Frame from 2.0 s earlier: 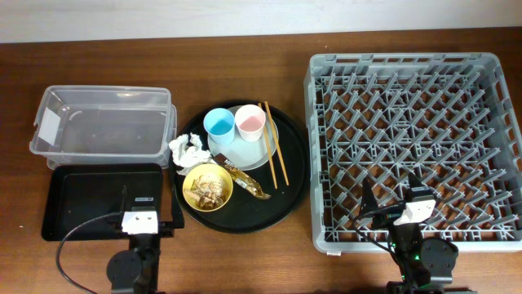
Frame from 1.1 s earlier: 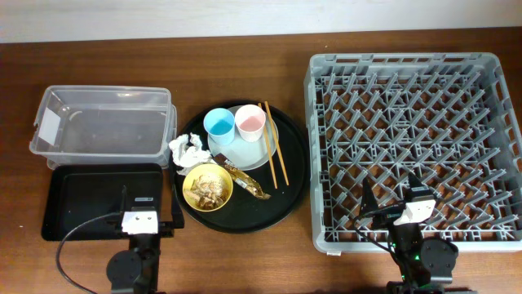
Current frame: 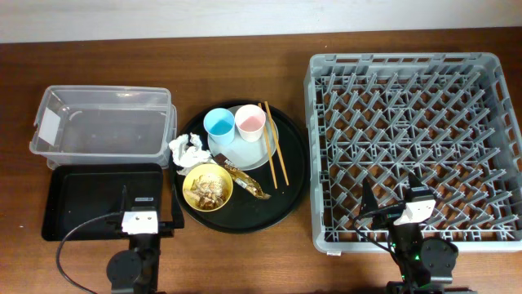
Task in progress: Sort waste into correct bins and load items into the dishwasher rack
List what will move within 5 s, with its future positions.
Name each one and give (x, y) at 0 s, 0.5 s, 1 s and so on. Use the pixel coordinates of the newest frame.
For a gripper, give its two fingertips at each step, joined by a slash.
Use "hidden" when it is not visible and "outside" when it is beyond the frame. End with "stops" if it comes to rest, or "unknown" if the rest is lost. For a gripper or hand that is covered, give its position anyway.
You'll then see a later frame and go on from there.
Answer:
crumpled white napkin: (189, 153) (189, 153) (189, 153) (189, 152) (188, 151) (186, 150) (183, 146) (177, 139) (133, 124) (86, 124) (97, 134)
robot's left gripper: (127, 187)/(173, 186) (127, 187)/(173, 186) (130, 173)/(182, 184) (173, 146)/(180, 147) (181, 170)/(197, 162) (182, 178)/(200, 166) (176, 166)/(197, 153) (194, 161)/(194, 161) (163, 116)/(163, 116) (104, 135)/(104, 135) (102, 133)/(102, 133)

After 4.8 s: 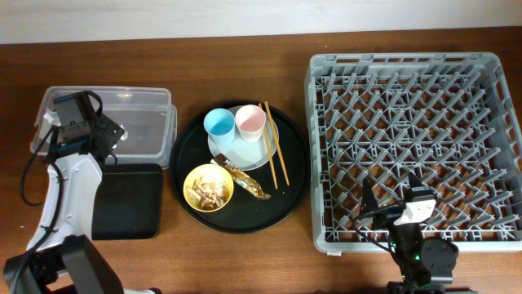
crumpled white napkin: (90, 131) (109, 139) hidden (115, 142) stops
gold snack wrapper: (242, 177) (242, 177) (242, 177) (242, 177) (242, 177) (242, 177) (242, 177) (242, 177) (243, 175) (232, 169) (170, 149)
robot's left gripper: (102, 135)/(102, 135) (99, 140)/(117, 122) (123, 134)/(152, 116) (176, 163)/(209, 156) (213, 167)/(246, 171) (238, 174)/(267, 173) (248, 180)/(263, 177) (257, 183)/(257, 183) (251, 183)/(265, 179) (255, 174)/(255, 174) (122, 111)/(122, 111)

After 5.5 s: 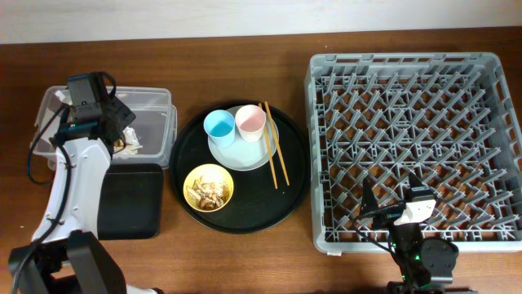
robot's left gripper: (105, 123)/(118, 111) (89, 138)/(118, 110) (135, 162)/(170, 144) (189, 157)/(227, 153) (235, 173)/(270, 179) (231, 185)/(266, 194) (220, 201)/(252, 208) (222, 209)/(253, 212) (218, 211)/(248, 213) (232, 203)/(235, 204) (230, 203)/(230, 203)

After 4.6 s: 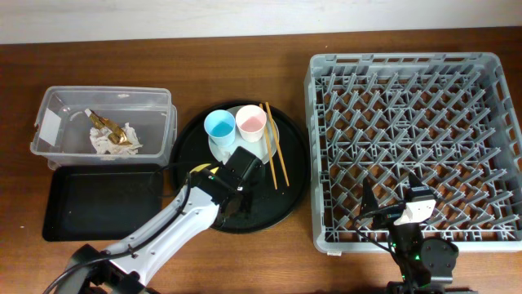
yellow bowl: (208, 188) hidden hidden (199, 186) (161, 179) (124, 172) (120, 159) (111, 155) (105, 153) (105, 153) (107, 140)
robot's left gripper: (233, 203)/(233, 203) (230, 202)/(230, 202) (229, 190)/(234, 191) (231, 194)/(231, 194) (163, 162)/(163, 162) (112, 167)/(112, 167) (112, 156)/(112, 156) (98, 155)/(98, 155) (93, 151)/(93, 151) (93, 150)/(93, 150) (100, 144)/(100, 144)

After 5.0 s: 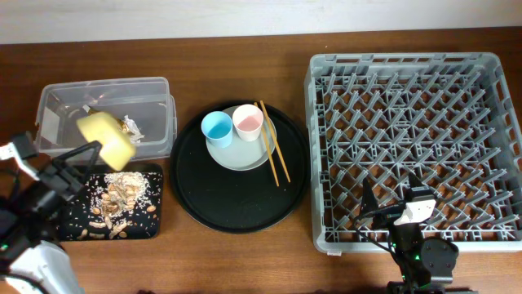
yellow bowl: (107, 140) (184, 173) hidden hidden (215, 194) stops
robot's left gripper: (100, 144)/(100, 144) (198, 154)/(198, 154) (230, 201)/(230, 201) (221, 185)/(241, 186) (218, 183)/(242, 185) (194, 140)/(233, 137) (105, 145)/(144, 121) stops
robot's right gripper: (366, 179)/(408, 174) (366, 179)/(408, 174) (366, 179)/(408, 174) (366, 179)/(408, 174) (366, 179)/(408, 174) (366, 179)/(408, 174) (366, 179)/(408, 174) (366, 179)/(408, 174) (365, 178)/(407, 171) (375, 159)/(419, 156) (335, 112)/(358, 107)

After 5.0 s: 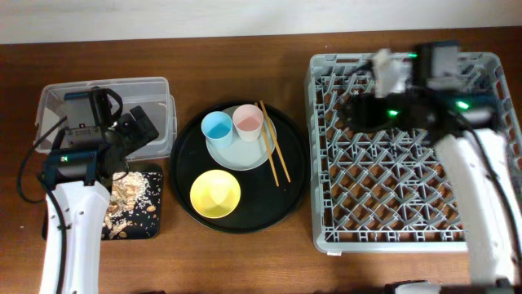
pink cup: (248, 122) (248, 122) (248, 122) (248, 122) (262, 109) (276, 97) (323, 84) (358, 80) (345, 79) (330, 79) (315, 83)
robot's right gripper: (335, 112)/(358, 107) (246, 121)/(260, 100) (242, 136)/(253, 114) (243, 135)/(246, 127) (246, 136)/(247, 134) (246, 122)/(246, 122) (326, 89)/(327, 89) (372, 82)/(373, 82) (358, 80)/(358, 80) (345, 78)/(345, 78) (326, 82)/(326, 82)

